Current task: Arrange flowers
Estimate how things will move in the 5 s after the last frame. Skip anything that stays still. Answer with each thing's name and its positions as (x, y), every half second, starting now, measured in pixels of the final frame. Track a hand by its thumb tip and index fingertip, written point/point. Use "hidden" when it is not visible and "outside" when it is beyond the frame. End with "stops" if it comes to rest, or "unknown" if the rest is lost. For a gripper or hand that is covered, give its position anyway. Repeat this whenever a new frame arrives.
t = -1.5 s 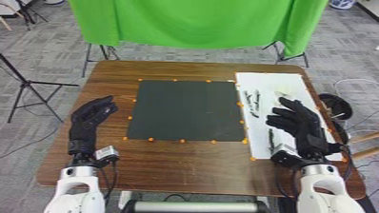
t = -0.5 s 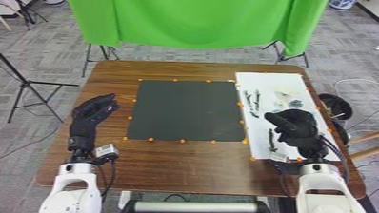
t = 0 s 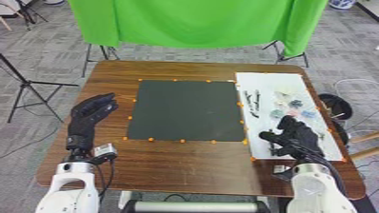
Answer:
dark green leafy sprig: (272, 141) (272, 141) (272, 141) (272, 141) (270, 141) (270, 141) (270, 141) (245, 130) (215, 117) (192, 112) (178, 117)
left robot hand: (114, 95)/(118, 105) (116, 96)/(120, 106) (119, 97)/(122, 106) (119, 98)/(122, 107) (120, 98)/(123, 108) (121, 99)/(124, 109) (122, 98)/(124, 108) (95, 96)/(99, 106) (61, 95)/(67, 104) (48, 94)/(55, 103) (66, 95)/(72, 104)
right robot hand: (260, 135)/(280, 125) (263, 142)/(282, 134) (265, 149)/(284, 142) (264, 149)/(282, 142) (265, 149)/(276, 144) (268, 149)/(275, 145) (267, 149)/(273, 145) (242, 138)/(249, 134) (212, 124)/(218, 120) (189, 118)/(195, 113) (177, 122)/(182, 118)

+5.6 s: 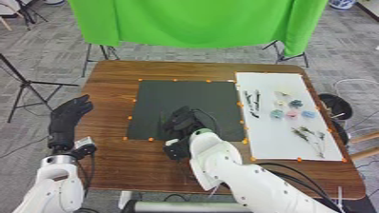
dark green leafy sprig: (162, 124) (162, 127) (161, 130) (159, 131) (156, 131) stops
left robot hand: (88, 96)/(92, 105) (89, 99)/(93, 107) (89, 101)/(93, 109) (88, 101)/(92, 109) (89, 101)/(93, 109) (91, 101)/(95, 108) (88, 102)/(92, 110) (77, 106)/(82, 114) (80, 108)/(84, 117) (84, 110)/(88, 118) (86, 111)/(90, 119)
right robot hand: (163, 127)/(168, 123) (161, 126)/(167, 122) (158, 124)/(167, 123) (152, 125)/(164, 129) (150, 124)/(162, 129) (148, 119)/(161, 122) (169, 100)/(183, 99) (258, 80)/(272, 71) (301, 115)/(315, 102) (313, 133)/(330, 123) (310, 141)/(328, 134)

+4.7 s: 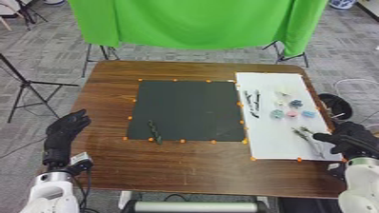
branched sprig with light green buds: (312, 139) (312, 139) (283, 126) (254, 113) (200, 117) (186, 106) (182, 118) (180, 120) (178, 123) stops
right robot hand: (313, 137)/(332, 128) (308, 144)/(325, 138) (281, 131)/(294, 127) (255, 119)/(262, 115) (201, 121)/(207, 116) (186, 110)/(192, 105) (182, 121)/(188, 116) (180, 121)/(187, 116) (177, 120)/(186, 116) (185, 117)/(195, 113) (209, 112)/(220, 107)

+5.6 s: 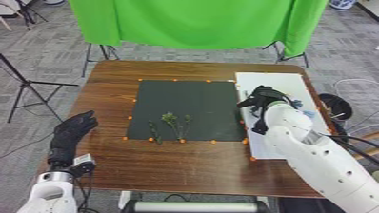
forked dark green sprig: (253, 104) (253, 104) (252, 105) (244, 101) (228, 91) (217, 106) (207, 121) stops
right robot hand: (237, 105)/(249, 99) (249, 109)/(254, 103) (255, 109)/(256, 104) (245, 104)/(249, 100) (237, 97)/(240, 91) (223, 110)/(227, 104) (210, 122)/(214, 117) (209, 119)/(216, 117) (209, 116)/(217, 116) (208, 112)/(218, 116) (232, 110)/(242, 109)

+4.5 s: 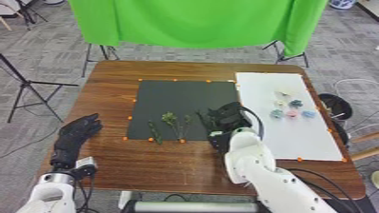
pale teal flower: (277, 114) hidden hidden hidden hidden (230, 105) (160, 109) (127, 119) (137, 127) (142, 127) (145, 125)
left robot hand: (98, 115)/(101, 124) (99, 115)/(102, 123) (99, 114)/(103, 123) (98, 114)/(102, 123) (97, 113)/(100, 122) (89, 112)/(93, 121) (87, 107)/(92, 116) (94, 102)/(99, 111) (101, 101)/(106, 110) (105, 101)/(109, 110) (105, 101)/(109, 110)
right robot hand: (208, 112)/(218, 116) (232, 110)/(242, 109) (255, 108)/(266, 102) (255, 108)/(265, 101) (249, 108)/(257, 102) (225, 106)/(232, 99) (157, 111)/(161, 103) (124, 122)/(126, 112) (134, 130)/(135, 120) (139, 130)/(140, 120) (142, 128)/(141, 117)

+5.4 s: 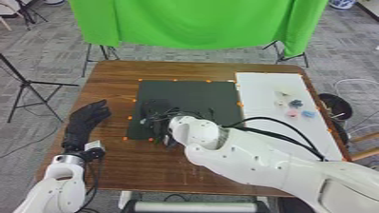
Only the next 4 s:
pink flower: (292, 114) (292, 114) (292, 114) (292, 114) (292, 114) (292, 114) hidden (259, 98) (192, 91)
left robot hand: (106, 101)/(110, 111) (104, 103)/(108, 113) (102, 106)/(106, 116) (100, 108)/(105, 118) (101, 109)/(106, 118) (102, 109)/(107, 118) (102, 109)/(107, 119) (102, 110)/(107, 119) (105, 108)/(110, 117)
right robot hand: (143, 126)/(142, 115) (144, 113)/(142, 99) (186, 82)/(191, 65) (257, 70)/(266, 54) (273, 96)/(282, 83) (286, 119)/(294, 109) (284, 122)/(291, 113) (256, 103)/(263, 95) (183, 91)/(187, 83)

